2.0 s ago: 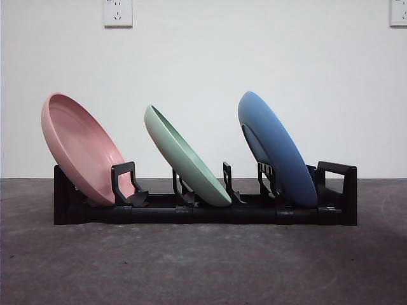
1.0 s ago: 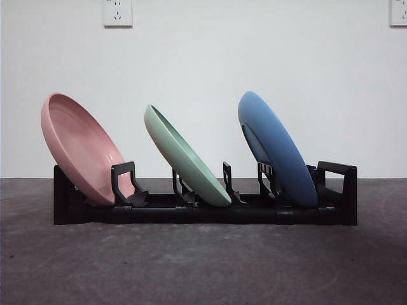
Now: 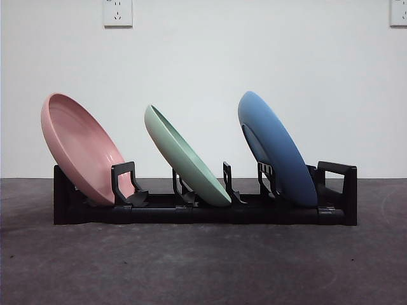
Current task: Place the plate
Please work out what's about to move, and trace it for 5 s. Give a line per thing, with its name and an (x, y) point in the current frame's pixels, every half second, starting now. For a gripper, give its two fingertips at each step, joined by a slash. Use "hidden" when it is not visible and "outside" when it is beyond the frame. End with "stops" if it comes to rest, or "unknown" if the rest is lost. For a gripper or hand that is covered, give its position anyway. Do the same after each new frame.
blue plate: (278, 149) (278, 149) (278, 149) (278, 149) (276, 141) (273, 99) (281, 61) (296, 67) (232, 172) (204, 245) (203, 254)
right gripper: outside (378, 42)/(405, 57) (288, 51)/(321, 72) (241, 86)/(265, 96) (242, 97)/(254, 98) (242, 52)/(249, 52) (261, 16)/(268, 15) (305, 29)/(312, 26) (235, 172)/(241, 161) (207, 282)/(209, 265) (157, 159)/(178, 148)

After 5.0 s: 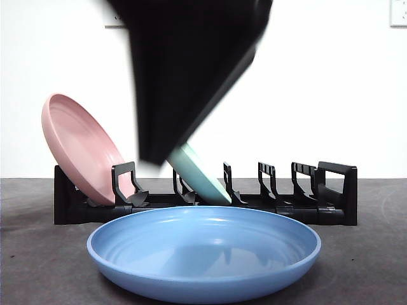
pink plate: (87, 149) (87, 149) (87, 149) (83, 142) (65, 103) (38, 73) (25, 79) (42, 120) (113, 162) (185, 197) (185, 222)
left gripper: outside (1, 52)/(35, 43) (30, 101)/(73, 96) (44, 103)/(65, 102) (23, 71)/(31, 71) outside outside outside (11, 164)/(27, 156) (80, 191)/(93, 182) (87, 211)/(99, 206)
right gripper: (150, 164)/(170, 152) (329, 47)/(353, 48) (344, 42)/(369, 44) (349, 42)/(375, 44) (351, 43)/(377, 45) (353, 44)/(379, 46) (354, 44)/(380, 46) (355, 45)/(381, 47) (360, 47)/(386, 50) (363, 48)/(388, 51) (363, 48)/(389, 51)

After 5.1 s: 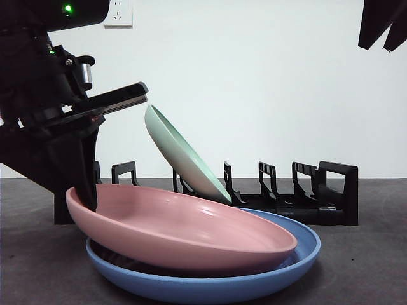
pink plate: (181, 227) (197, 237) (201, 239) stops
green plate: (186, 157) (186, 157) (186, 157) (186, 157) (185, 156) (172, 119) (152, 58) (161, 46) (204, 121) (186, 195) (195, 221)
left gripper: (84, 214)/(95, 211) (38, 201)/(94, 191) outside outside outside outside outside outside outside outside outside
right gripper: (363, 48)/(389, 51) (355, 45)/(381, 48) (252, 40)/(282, 56) (148, 72)/(182, 87) (136, 109)/(155, 113) outside outside outside (200, 117)/(207, 109) (165, 189)/(172, 179) (167, 225)/(173, 213)

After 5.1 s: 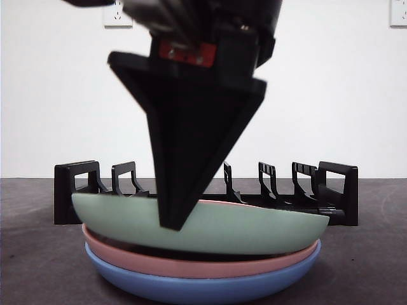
right gripper: (170, 229)/(176, 217) (107, 188)/(151, 169) (299, 71)/(324, 69) (374, 53)/(405, 55) (373, 50)/(406, 53) (372, 50)/(406, 53) (372, 50)/(406, 53) outside outside outside outside

